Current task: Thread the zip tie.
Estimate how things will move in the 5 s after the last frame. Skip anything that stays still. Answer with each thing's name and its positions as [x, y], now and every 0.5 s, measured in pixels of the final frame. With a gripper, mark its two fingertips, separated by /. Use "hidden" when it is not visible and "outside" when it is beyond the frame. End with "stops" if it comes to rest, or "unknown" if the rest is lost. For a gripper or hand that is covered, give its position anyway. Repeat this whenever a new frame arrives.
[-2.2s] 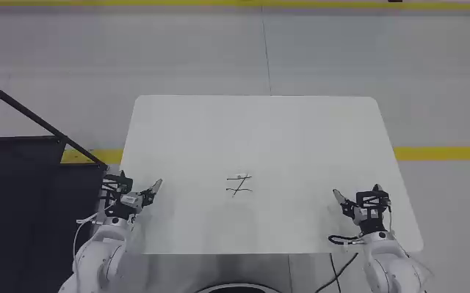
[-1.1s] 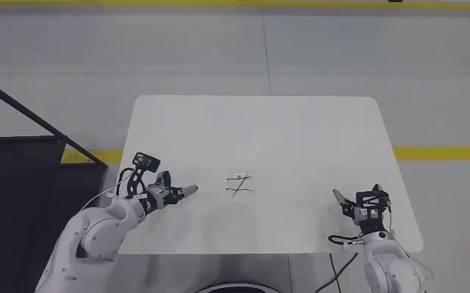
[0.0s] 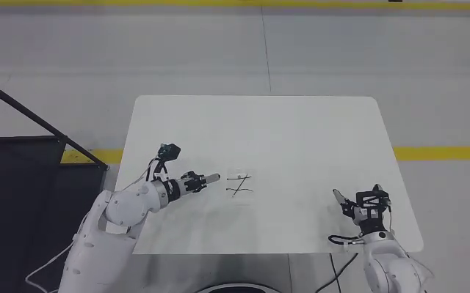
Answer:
black zip tie: [239, 178] [239, 178] [239, 178] [239, 178] [239, 178] [239, 178] [240, 177] [238, 177] [236, 174] [233, 171] [232, 179]
robot's left gripper: [194, 179]/[220, 176] [206, 176]/[226, 172] [217, 177]/[231, 176] [220, 177]/[232, 176] [223, 177]/[234, 176] [225, 177]/[233, 177] [227, 177]/[231, 176] [228, 176]/[228, 176] [224, 173]/[224, 173] [221, 171]/[221, 171] [219, 173]/[219, 173]
robot's right gripper: [331, 192]/[377, 187] [331, 192]/[377, 187] [331, 192]/[377, 187] [331, 192]/[377, 187] [331, 192]/[377, 187] [331, 192]/[377, 187] [331, 192]/[377, 187] [331, 192]/[377, 187] [331, 192]/[377, 187] [331, 192]/[377, 187] [314, 195]/[354, 181]

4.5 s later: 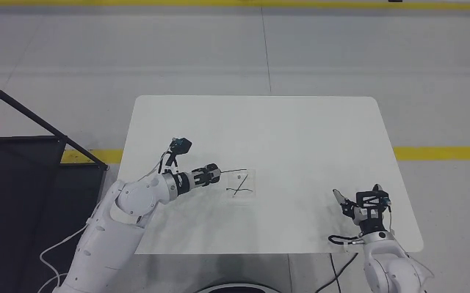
black zip tie: [233, 171] [232, 179] [232, 187] [238, 194] [246, 200] [248, 202] [249, 204] [250, 206] [251, 207] [252, 205] [256, 196]
robot's left gripper: [221, 171]/[221, 171] [219, 173]/[219, 173] [221, 188]/[221, 188] [225, 190]/[225, 190] [233, 198]/[233, 198] [234, 199]/[235, 199] [237, 202]/[237, 202] [237, 203]/[237, 203] [238, 204]/[238, 204] [238, 204]/[238, 205] [229, 184]/[238, 195]
robot's right gripper: [331, 192]/[377, 187] [314, 195]/[354, 181] [282, 215]/[300, 183] [274, 229]/[284, 192] [272, 224]/[265, 196] [261, 218]/[258, 205] [260, 213]/[258, 204] [259, 212]/[257, 206] [257, 212]/[256, 207] [256, 210]/[256, 210] [261, 198]/[261, 198]

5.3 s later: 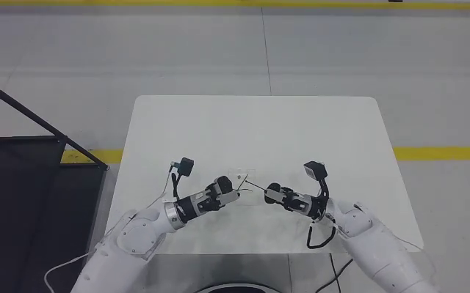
black zip tie: [260, 188] [258, 187] [254, 182] [255, 182] [255, 184] [255, 184] [256, 183] [256, 182] [234, 175] [201, 173] [197, 170]
robot's left gripper: [229, 182]/[238, 195] [229, 183]/[239, 196] [236, 177]/[251, 196] [250, 177]/[257, 184] [252, 177]/[256, 180] [252, 177]/[255, 180] [253, 178]/[256, 180] [254, 178]/[255, 178] [221, 163]/[221, 163] [197, 169]/[197, 169] [189, 162]/[189, 162]
robot's right gripper: [265, 191]/[265, 191] [264, 190]/[264, 190] [259, 186]/[259, 185] [260, 187]/[260, 187] [260, 188]/[260, 188] [260, 188]/[260, 188] [260, 186]/[260, 186] [260, 186]/[260, 186] [261, 190]/[263, 177] [247, 194]/[261, 175] [228, 202]/[255, 174]

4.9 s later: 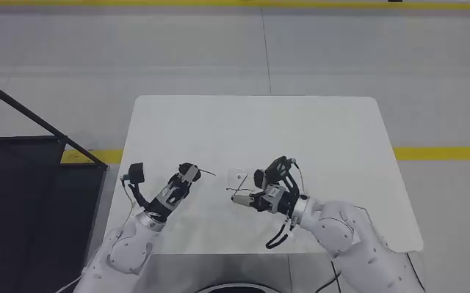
black zip tie: [201, 170] [178, 168] [178, 168] [178, 168] [178, 168] [176, 167] [174, 166] [176, 167] [198, 176] [213, 185] [223, 194]
black zip tie: [239, 190] hidden hidden hidden hidden hidden hidden hidden hidden [248, 185] [247, 180]
robot's left gripper: [196, 165]/[196, 165] [174, 163]/[174, 163] [176, 165]/[177, 165] [176, 165]/[177, 165] [173, 163]/[173, 163] [169, 161]/[170, 161] [169, 161]/[170, 161] [169, 161]/[170, 161] [194, 169]/[194, 169] [216, 181]/[216, 181] [224, 188]/[224, 189]
robot's right gripper: [232, 201]/[256, 175] [218, 204]/[252, 173] [218, 207]/[251, 174] [215, 200]/[243, 170] [219, 195]/[238, 176] [222, 192]/[234, 180] [225, 188]/[228, 184] [227, 178]/[228, 178] [243, 169]/[243, 169] [246, 182]/[246, 181] [246, 178]/[246, 177]

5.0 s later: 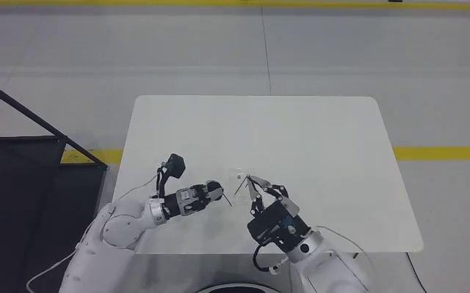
black zip tie: [223, 194] [230, 203] [231, 204] [231, 207] [231, 208] [231, 209] [231, 208] stops
black zip tie: [247, 180] [236, 212] [232, 221] [229, 221] [230, 218] [231, 215] [230, 216] [229, 216] [224, 216] stops
robot's left gripper: [224, 188]/[224, 189] [234, 199]/[234, 199] [236, 196]/[236, 196] [240, 201]/[241, 202] [241, 203]/[241, 203] [240, 204]/[240, 204] stops
robot's right gripper: [246, 178]/[246, 177] [230, 206]/[231, 205] [226, 214]/[227, 213] [220, 214]/[221, 214] [227, 206]/[227, 206] [226, 206]/[226, 205] [225, 205]/[225, 205] [224, 207]/[224, 206] [219, 213]/[220, 213] [216, 217]/[216, 217] [220, 213]/[220, 212]

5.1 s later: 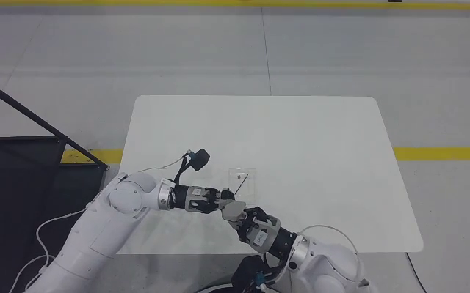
black zip tie: [225, 212] [228, 211] [227, 212] [227, 212] [228, 212] [229, 213] [234, 216] stops
robot's right gripper: [221, 211]/[221, 210] [224, 210]/[224, 209] [223, 212]/[223, 212] [222, 213]/[223, 212] [224, 212]/[224, 211] [225, 212]/[225, 211] [232, 226]/[232, 226] stops

